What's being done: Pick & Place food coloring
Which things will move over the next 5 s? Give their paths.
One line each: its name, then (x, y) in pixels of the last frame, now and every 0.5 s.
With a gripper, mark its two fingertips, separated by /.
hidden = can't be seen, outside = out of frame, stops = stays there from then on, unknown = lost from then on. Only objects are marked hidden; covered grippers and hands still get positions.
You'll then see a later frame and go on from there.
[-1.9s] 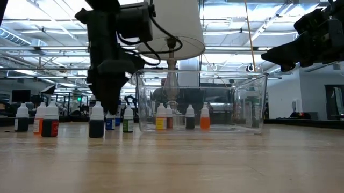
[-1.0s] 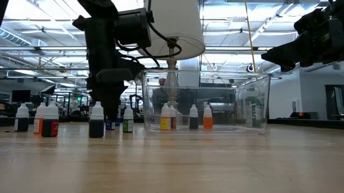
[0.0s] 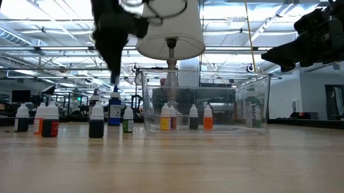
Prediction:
small blue-label bottle: (114, 75) (154, 36) (175, 41) (177, 39) (167, 87) (163, 105) (164, 109) (164, 111) (163, 114) stops
robot's left gripper: (117, 77)/(118, 76) (156, 39)/(157, 38) (176, 44)/(177, 43) (179, 43)/(179, 41) (167, 87)/(167, 87) (161, 104)/(161, 104) (164, 109)/(164, 109) (164, 109)/(164, 109) (169, 109)/(170, 108) (165, 118)/(166, 118) (165, 118)/(166, 118)

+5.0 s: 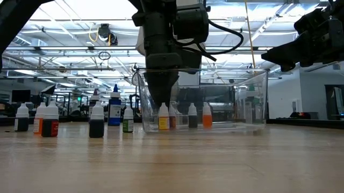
robot's left gripper: (165, 118)/(166, 118) (172, 105)/(173, 103) (156, 68)/(157, 64) (102, 61)/(105, 59) (41, 95)/(50, 95) (30, 102)/(42, 102) (13, 109)/(29, 109) (10, 123)/(25, 123) (9, 124)/(21, 125) (12, 124)/(23, 125) (14, 124)/(20, 125)

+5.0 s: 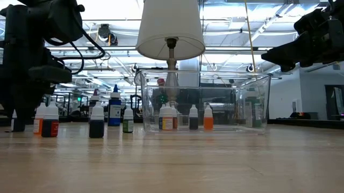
dark bottle with white label: (18, 118) (71, 79) (168, 5) (190, 50) (196, 94) (189, 108) (186, 116) stops
robot's left gripper: (14, 124)/(20, 125) (74, 88)/(77, 87) (171, 14)/(173, 11) (200, 53)/(201, 52) (196, 94)/(197, 94) (191, 113)/(192, 114) (188, 117)/(190, 118) (190, 102)/(192, 102) (161, 61)/(162, 58) (134, 60)/(133, 58) (118, 99)/(117, 100)

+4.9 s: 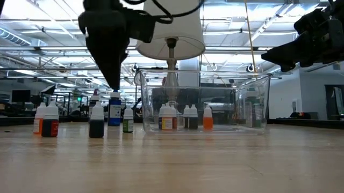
small green-label bottle: (128, 120) (128, 120) (128, 120) (128, 119) (129, 119) (129, 119) (129, 119) (139, 103) (164, 63) (183, 56) (190, 90)
robot's left gripper: (117, 91)/(116, 91) (117, 115)/(116, 117) (125, 115)/(123, 116) (133, 115)/(131, 115) (133, 117)/(132, 117) (133, 122)/(133, 122) (133, 121)/(133, 121) (125, 108)/(124, 108) (155, 36)/(155, 34) (193, 61)/(193, 60) (192, 95)/(192, 94)

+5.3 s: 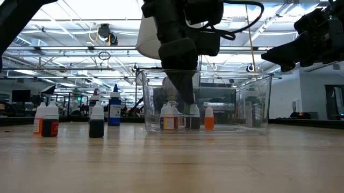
clear plastic bin: (206, 102) (206, 102) (213, 101) (238, 97) stops
dark bottle with white label: (188, 117) (188, 117) (197, 117) (227, 117) stops
small green-label bottle: (189, 103) (192, 116) (192, 118) (208, 125) stops
black bottle with white cap: (97, 121) (97, 121) (97, 121) (97, 121) (97, 121) (97, 121) (96, 121) (96, 121) (109, 101) (130, 87) (154, 76)
amber bottle with yellow label: (169, 117) (169, 117) (172, 117) (189, 117) stops
small red-brown bottle: (174, 117) (174, 117) (182, 117) (211, 117) stops
dark bottle with white cap: (195, 117) (195, 117) (204, 119) (238, 126) (239, 127) stops
bright orange bottle: (209, 117) (209, 117) (219, 117) (255, 118) (259, 118) stops
robot's left gripper: (191, 103)/(191, 103) (194, 114)/(194, 114) (192, 115)/(193, 114) (196, 87)/(197, 84) (171, 68)/(172, 63) (104, 101)/(101, 99) (103, 113)/(99, 113) (100, 122)/(96, 122) (103, 118)/(102, 118) (164, 31)/(164, 30) (183, 46)/(182, 45)

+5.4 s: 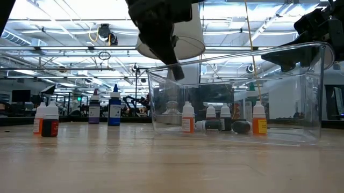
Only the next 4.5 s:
clear plastic bin: (238, 97) (233, 97) (226, 98) (219, 99) (226, 98) (228, 98) (222, 99) (215, 99) (212, 99) (211, 99)
dark bottle with white label: (226, 118) (222, 118) (216, 118) (209, 117) (212, 117) (213, 117) (210, 117) (203, 117) (201, 117) (200, 117)
small green-label bottle: (210, 125) (207, 125) (201, 125) (196, 124) (200, 124) (202, 124) (197, 124) (191, 124) stops
black bottle with white cap: (175, 66) (173, 72) (168, 74) (163, 76) (177, 61) (181, 70) (180, 90) (180, 102) (163, 122) (159, 125)
amber bottle with yellow label: (188, 117) (185, 117) (181, 117) (176, 117) (181, 117) (182, 117) (178, 117) (173, 117) (170, 117) (169, 117)
small red-brown bottle: (211, 117) (208, 117) (203, 117) (198, 117) (201, 117) (202, 117) (198, 117) (192, 117) (189, 117) (189, 117)
dark bottle with white cap: (241, 127) (237, 127) (229, 126) (221, 126) (233, 126) (235, 126) (231, 126) (222, 126) (219, 126) (218, 126)
bright orange bottle: (259, 118) (255, 118) (250, 118) (244, 118) (250, 118) (252, 118) (246, 118) (239, 118) (236, 118) (235, 118)
robot's left gripper: (178, 70)/(177, 68) (169, 80)/(170, 79) (159, 83)/(161, 82) (159, 83)/(161, 82) (179, 68)/(180, 66) (184, 65)/(186, 64) (181, 97)/(182, 97) (182, 106)/(183, 106) (181, 107)/(185, 105) (173, 58)/(175, 52)

